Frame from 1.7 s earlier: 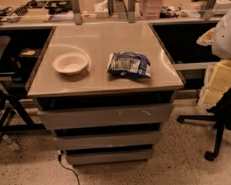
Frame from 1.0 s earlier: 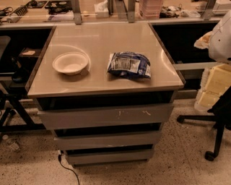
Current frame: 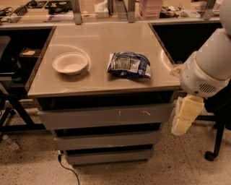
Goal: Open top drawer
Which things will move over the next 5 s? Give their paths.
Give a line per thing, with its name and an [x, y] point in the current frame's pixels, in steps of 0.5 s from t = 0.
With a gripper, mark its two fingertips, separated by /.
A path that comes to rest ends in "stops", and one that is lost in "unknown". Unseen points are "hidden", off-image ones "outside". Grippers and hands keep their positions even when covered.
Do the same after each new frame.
robot gripper with yellow fingers: [177, 133]/[171, 73] [163, 150]/[159, 93] [152, 155]/[151, 101] [141, 153]/[143, 103] [133, 152]/[138, 105] [131, 152]/[137, 106] [132, 147]/[139, 105] [133, 142]/[140, 102] [133, 139]/[141, 102] [133, 140]/[140, 104] [136, 143]/[143, 105]

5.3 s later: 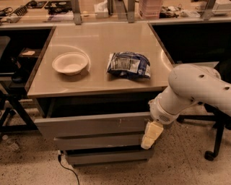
gray top drawer: [105, 103] [105, 103] [105, 103] [105, 103] [105, 104] [105, 108] [105, 113] [105, 115] [106, 117] [106, 121] [106, 125]
robot gripper with yellow fingers: [145, 147]/[150, 103] [142, 147]/[147, 104] [136, 146]/[141, 105] [135, 151]/[138, 110] [137, 154]/[139, 113] [141, 157]/[140, 116] [147, 160]/[144, 121] [149, 164]/[145, 124] [153, 168]/[148, 126] [157, 174]/[151, 130] [161, 180]/[154, 134]

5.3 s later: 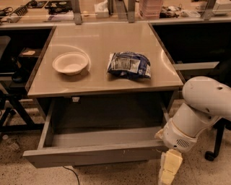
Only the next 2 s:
gray top drawer: [106, 127] [106, 127] [107, 129] [107, 131] [107, 133]
robot gripper with yellow fingers: [164, 184]/[156, 137] [161, 184]/[154, 138] [162, 184]/[154, 140] [165, 184]/[155, 142] [170, 184]/[158, 146]

